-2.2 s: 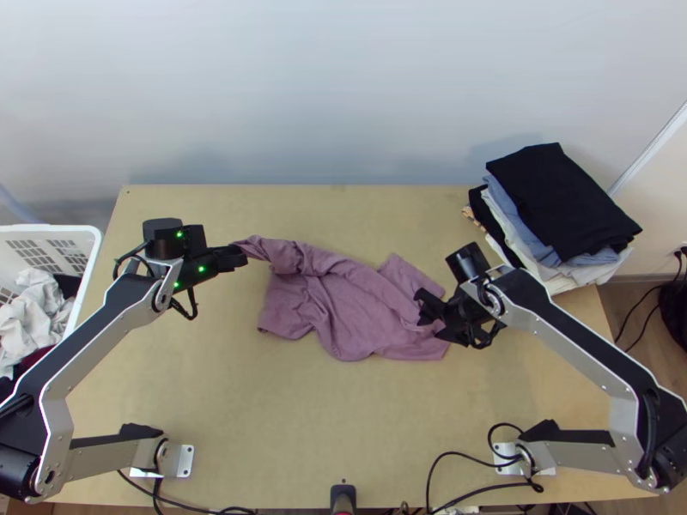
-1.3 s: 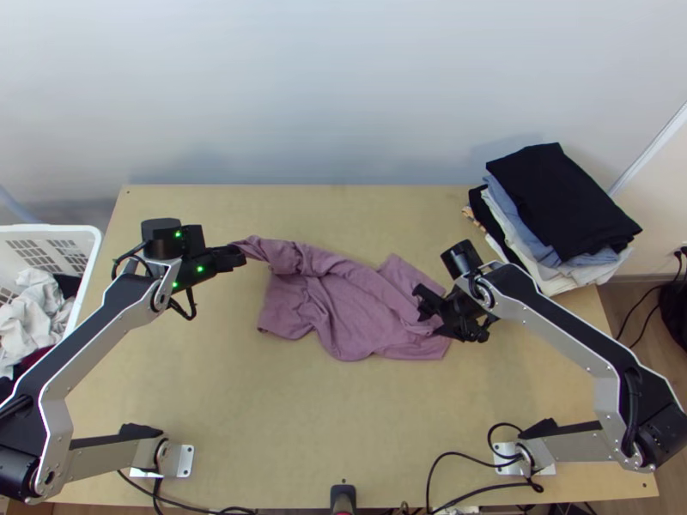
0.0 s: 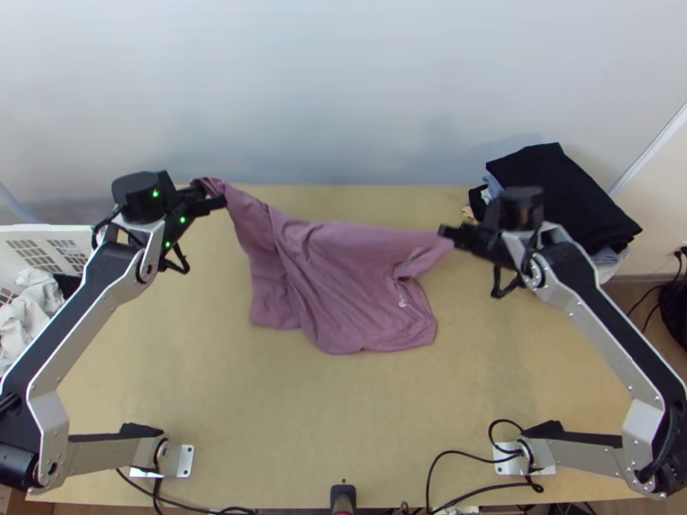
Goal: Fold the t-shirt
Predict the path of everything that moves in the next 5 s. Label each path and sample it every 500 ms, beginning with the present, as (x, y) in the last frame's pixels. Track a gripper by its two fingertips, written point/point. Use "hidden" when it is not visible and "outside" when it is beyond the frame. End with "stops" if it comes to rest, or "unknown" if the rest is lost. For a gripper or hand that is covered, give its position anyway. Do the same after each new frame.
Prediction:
mauve t-shirt: (333, 274) (341, 180) (343, 118) (353, 199) (363, 279) (367, 313) stops
robot's left gripper: (205, 179)/(205, 179) (181, 75)/(181, 75) (151, 95)/(151, 95) (220, 285)/(220, 285) (251, 296)/(251, 296) (238, 286)/(238, 286) (239, 256)/(239, 256) (253, 266)/(253, 266) (270, 271)/(270, 271) (264, 271)/(264, 271) (255, 264)/(255, 264)
robot's right gripper: (434, 217)/(472, 227) (465, 91)/(509, 99) (586, 65)/(586, 65) (544, 191)/(544, 191) (482, 255)/(482, 255) (477, 262)/(477, 262) (469, 268)/(469, 268) (468, 268)/(468, 268) (468, 266)/(468, 266) (470, 265)/(470, 265) (478, 263)/(478, 263)

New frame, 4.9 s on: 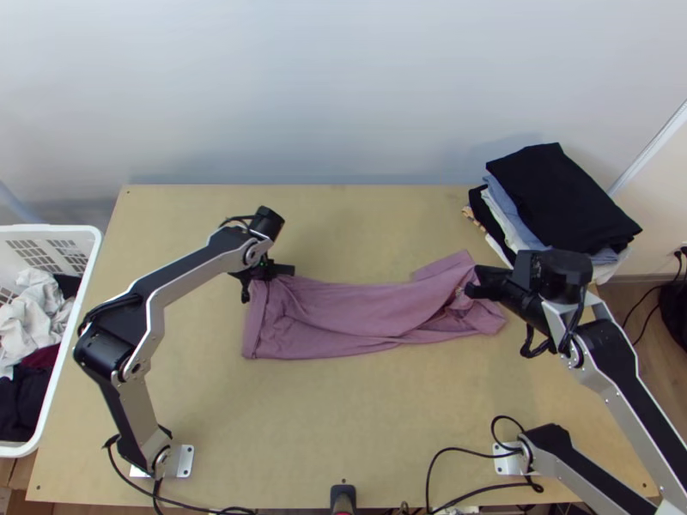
mauve t-shirt: (367, 312) (362, 306) (350, 249) (328, 161) (331, 143) (319, 283) (330, 313) (341, 343) (334, 297) (334, 291) (334, 291)
robot's left gripper: (261, 270)/(261, 270) (227, 236)/(227, 236) (167, 171)/(210, 158) (95, 90)/(145, 71) outside/(14, 40) outside (124, 275)/(161, 266) (182, 247)/(217, 236) (200, 200)/(200, 200) (189, 191)/(189, 191) (158, 196)/(158, 196)
robot's right gripper: (477, 263)/(477, 263) (458, 235)/(497, 243) (468, 154)/(506, 164) (492, 85)/(532, 92) (649, 42)/outside (620, 227)/(685, 210) (497, 233)/(528, 228) (446, 225)/(478, 228) (454, 186)/(454, 186) (466, 180)/(466, 180) (504, 253)/(504, 253)

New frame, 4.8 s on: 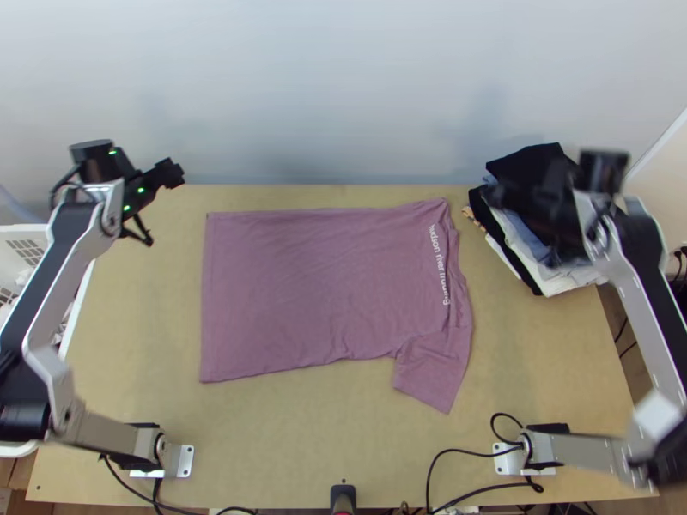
mauve t-shirt: (334, 291) (334, 291) (334, 291) (334, 291) (334, 291) (334, 291) (334, 291) (334, 291) (335, 291) (342, 285) (335, 233)
robot's left gripper: (165, 172)/(165, 172) (158, 264)/(158, 264) (162, 306)/(162, 306) (163, 311)/(163, 311) (159, 321)/(159, 321) (185, 361)/(185, 361) (201, 380)/(201, 380) (208, 379)/(208, 379) (210, 376)/(210, 376) (196, 325)/(196, 325) (172, 219)/(172, 219)
robot's right gripper: (497, 197)/(497, 197) (499, 307)/(499, 307) (478, 330)/(478, 330) (472, 325)/(472, 325) (470, 325)/(470, 325) (470, 325)/(470, 325) (471, 323)/(471, 323) (472, 323)/(472, 323) (473, 323)/(473, 323) (468, 312)/(503, 319) (483, 203)/(523, 206)

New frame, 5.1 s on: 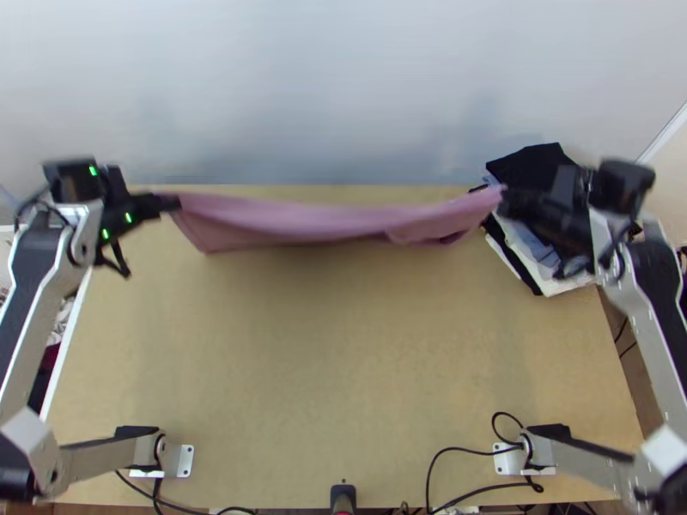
mauve t-shirt: (333, 221) (325, 162) (320, 120) (343, 220) (309, 370) (327, 370) (326, 350) (320, 321) (320, 315) (321, 309) (320, 315)
robot's left gripper: (161, 194)/(161, 194) (128, 96)/(128, 96) (61, 45)/(61, 45) outside (30, 242)/(30, 242) (168, 271)/(168, 271) (190, 255)/(190, 255) (193, 222)/(193, 222) (193, 222)/(193, 222) (181, 233)/(181, 233) (182, 250)/(182, 250)
robot's right gripper: (482, 183)/(523, 186) (484, 76)/(527, 80) (563, 27)/(563, 27) outside (601, 203)/(601, 203) (471, 251)/(471, 251) (451, 236)/(451, 236) (446, 206)/(446, 206) (445, 205)/(445, 205) (451, 225)/(451, 225) (457, 245)/(457, 245)

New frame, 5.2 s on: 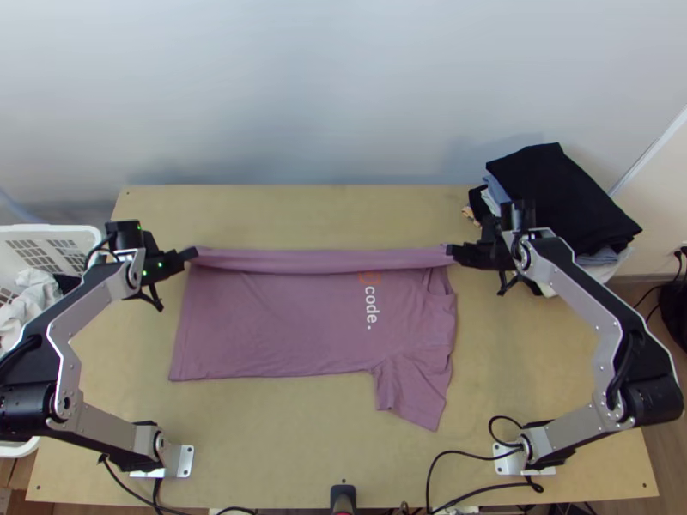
mauve t-shirt: (320, 318) (320, 318) (320, 319) (320, 319) (320, 319) (320, 319) (320, 319) (320, 318) (321, 318) (321, 310) (321, 294)
robot's left gripper: (184, 260)/(184, 260) (186, 276)/(186, 276) (162, 270)/(162, 270) (155, 272)/(155, 272) (154, 274)/(154, 274) (166, 322)/(166, 322) (166, 368)/(166, 368) (174, 379)/(174, 379) (172, 374)/(172, 374) (169, 351)/(169, 351) (141, 299)/(178, 302)
robot's right gripper: (456, 255)/(456, 255) (455, 274)/(455, 274) (472, 299)/(472, 299) (456, 355)/(456, 355) (448, 358)/(448, 358) (441, 361)/(441, 361) (438, 362)/(438, 362) (439, 363)/(439, 363) (445, 363)/(445, 363) (451, 339)/(451, 339) (452, 314)/(452, 314)

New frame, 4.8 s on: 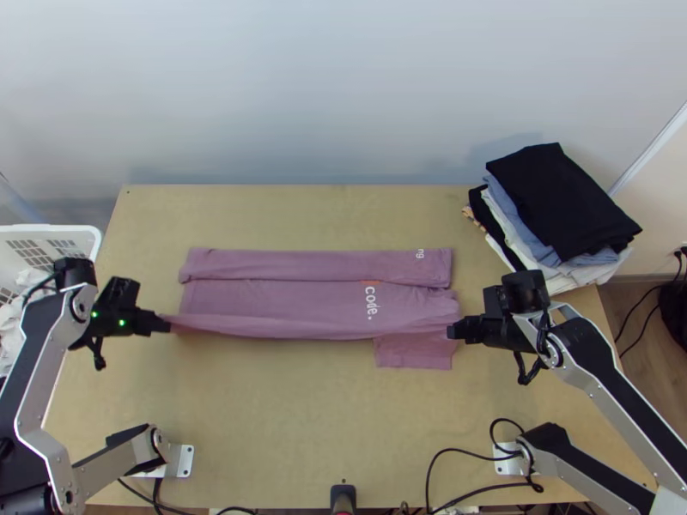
mauve t-shirt: (321, 298) (320, 286) (319, 280) (319, 277) (319, 276) (319, 276) (316, 276) (311, 276) (289, 279) (263, 279) (303, 275)
robot's left gripper: (144, 316)/(181, 322) (153, 282)/(190, 285) (167, 257)/(201, 258) (182, 249)/(209, 249) (182, 247)/(182, 247) (181, 266)/(181, 266) (192, 265)/(192, 265) (209, 262)/(209, 262) (166, 274)/(166, 274) (171, 251)/(171, 251) (268, 251)/(268, 251)
robot's right gripper: (454, 323)/(454, 323) (454, 289)/(454, 289) (446, 260)/(446, 260) (439, 249)/(439, 249) (451, 229)/(451, 229) (455, 202)/(455, 202) (454, 199)/(454, 199) (456, 194)/(456, 194) (457, 198)/(457, 198) (453, 210)/(453, 210) (458, 211)/(458, 211)

